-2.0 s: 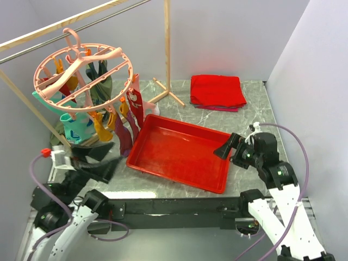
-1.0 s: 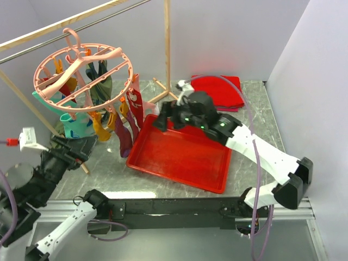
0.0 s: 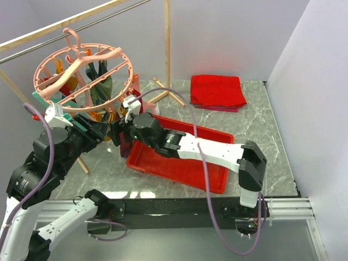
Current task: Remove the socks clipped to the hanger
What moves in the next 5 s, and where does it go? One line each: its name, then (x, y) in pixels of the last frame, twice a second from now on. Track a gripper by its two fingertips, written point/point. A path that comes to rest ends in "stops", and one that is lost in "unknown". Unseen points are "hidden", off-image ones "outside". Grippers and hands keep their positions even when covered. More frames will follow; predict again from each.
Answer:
purple sock with orange cuff: (122, 134) (121, 136) (121, 142) (121, 146) (130, 143) (176, 125) (193, 154) (193, 156) (193, 156) (193, 156) hidden
purple sock with orange cuff: (129, 121) (130, 121) (130, 121) (127, 121) (127, 122) (128, 124) (130, 121) (132, 120) (129, 122) (126, 123) (126, 137)
robot's left gripper: (97, 131)/(108, 124) (101, 123)/(111, 114) (104, 113)/(114, 105) (107, 109)/(110, 107) (108, 108)/(108, 108) (108, 109)/(109, 109) (103, 113)/(116, 108) (109, 114)/(122, 109) (107, 119)/(116, 114) (97, 117)/(108, 111) (104, 113)/(117, 107)
robot's right gripper: (108, 133)/(123, 123) (115, 124)/(116, 123) (115, 128)/(115, 128) (115, 135)/(115, 135) (129, 134)/(129, 134) (176, 112)/(176, 112) (174, 133)/(190, 127) (139, 132)/(152, 121) (119, 130)/(131, 121) (123, 118)/(123, 118) (126, 131)/(126, 131)

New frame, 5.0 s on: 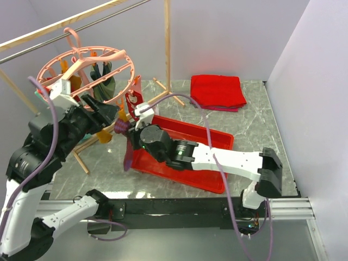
purple sock with orange cuff: (126, 138) (131, 139) (135, 139) (135, 138) (149, 144) (173, 153) (199, 160) stops
mustard yellow sock: (102, 132) (99, 132) (95, 131) (97, 130) (96, 130) (98, 130) (103, 129) (98, 129) (98, 129) (96, 128) (95, 127)
robot's left gripper: (106, 113)/(118, 107) (113, 111)/(125, 105) (114, 111)/(126, 104) (118, 106)/(122, 104) (118, 105)/(121, 103) (119, 106)/(129, 101) (125, 109)/(137, 105) (82, 118)/(92, 116) (58, 136)/(67, 132) (52, 146)/(60, 141) (54, 147)/(61, 143)
robot's right gripper: (127, 131)/(127, 131) (137, 133)/(137, 133) (137, 135)/(137, 135) (136, 134)/(136, 134) (144, 139)/(144, 139) (180, 142)/(180, 142) (192, 147)/(206, 144) (158, 150)/(174, 141) (93, 148)/(113, 134) (91, 142)/(109, 130) (90, 143)/(103, 135)

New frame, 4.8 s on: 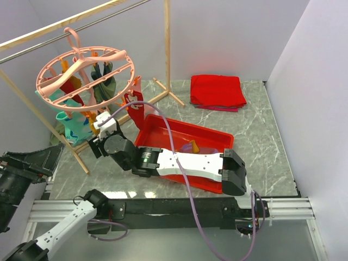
mustard yellow sock: (95, 127) (94, 127) (95, 128) (98, 134) (101, 139) (102, 139) (102, 139) (124, 149) (167, 152) (195, 155) (194, 154)
robot's left gripper: (55, 147)/(62, 143) (58, 145)/(66, 141) (63, 145)/(73, 140) (79, 128)/(95, 122) (81, 123)/(95, 117) (84, 122)/(97, 117) (89, 119)/(95, 117) (87, 118)/(91, 116) (81, 120)/(85, 118) stops
robot's right gripper: (91, 141)/(106, 131) (93, 141)/(103, 133) (100, 133)/(100, 133) (104, 140)/(104, 140) (107, 147)/(107, 147) (107, 148)/(107, 148) (108, 148)/(108, 148) (121, 155)/(121, 155) (180, 144)/(180, 144) (178, 148)/(194, 143) (134, 129)/(148, 119)

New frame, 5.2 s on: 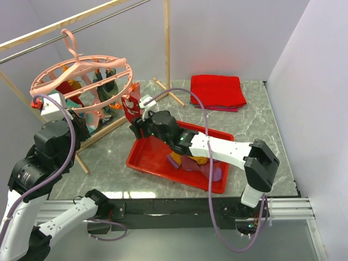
red sock with white print: (132, 113) (130, 122) (129, 131) (128, 134) (128, 134) (128, 135) (125, 135) (128, 134) (154, 149) (183, 148) (190, 153)
pink sock with teal patches: (137, 104) (137, 105) (136, 106) (135, 108) (134, 109) (134, 110) (133, 111) (132, 111) (132, 111) (133, 109) (135, 106)
robot's left gripper: (78, 120)/(83, 119) (73, 124)/(89, 120) (89, 127)/(103, 126) (118, 118)/(128, 115) (110, 115)/(121, 109) (114, 113)/(127, 106) (115, 110)/(123, 105) (118, 106)/(119, 106) (116, 107)/(119, 106) (119, 109)/(133, 105) (113, 114)/(126, 114)
robot's right gripper: (130, 126)/(140, 119) (133, 120)/(133, 120) (130, 130)/(130, 130) (128, 142)/(128, 142) (128, 139)/(128, 139) (130, 139)/(130, 139) (128, 142)/(128, 142) (132, 143)/(132, 143) (154, 146)/(154, 146) (194, 145)/(194, 145) (195, 145)/(195, 145)

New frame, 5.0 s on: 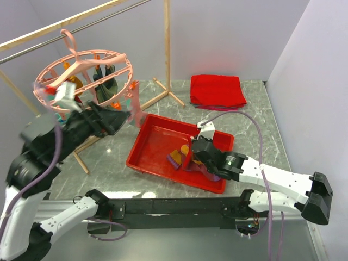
pink round clip hanger: (83, 78) (83, 78) (81, 79) (82, 79) (82, 79) (84, 79) (85, 79) (81, 81) (77, 82) stops
pink sock with teal patches: (135, 106) (134, 106) (134, 107) (134, 107) (133, 107) (130, 108) (129, 121) (126, 139) (120, 153) stops
robot's left gripper: (116, 113)/(129, 112) (60, 134)/(71, 135) (42, 146)/(51, 145) (54, 148)/(60, 148) (70, 142)/(77, 141) (84, 136)/(92, 135) (89, 136)/(97, 134) (107, 129)/(114, 127) (105, 127)/(114, 124) (115, 122)/(127, 118) (114, 118)/(128, 114)
robot's right gripper: (195, 145)/(195, 145) (180, 141)/(195, 139) (149, 138)/(168, 131) (138, 116)/(151, 104) (134, 117)/(141, 104) (133, 116)/(134, 115) (127, 116)/(127, 116) (132, 144)/(132, 144) (117, 159)/(117, 159) (123, 160)/(123, 160) (128, 160)/(128, 160)

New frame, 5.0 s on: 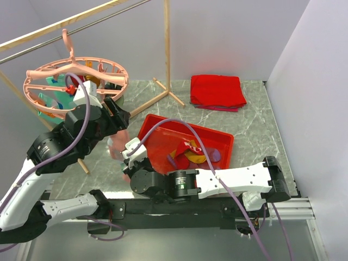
robot's left gripper: (113, 118)/(128, 114) (111, 115)/(127, 111) (109, 111)/(123, 108) (113, 109)/(116, 108) (107, 110)/(123, 106) (108, 107)/(115, 106) (105, 109)/(123, 105) (97, 114)/(116, 110) (97, 140)/(110, 141) (101, 161)/(107, 163) (97, 163)/(101, 163)
robot's right gripper: (128, 160)/(128, 160) (128, 159)/(128, 159) (130, 159)/(130, 159) (132, 159)/(132, 159) (134, 160)/(134, 160) (134, 159)/(134, 159) (133, 160)/(133, 160) (130, 166)/(130, 166) (124, 162)/(124, 162) (116, 159)/(116, 159) (114, 161)/(114, 161)

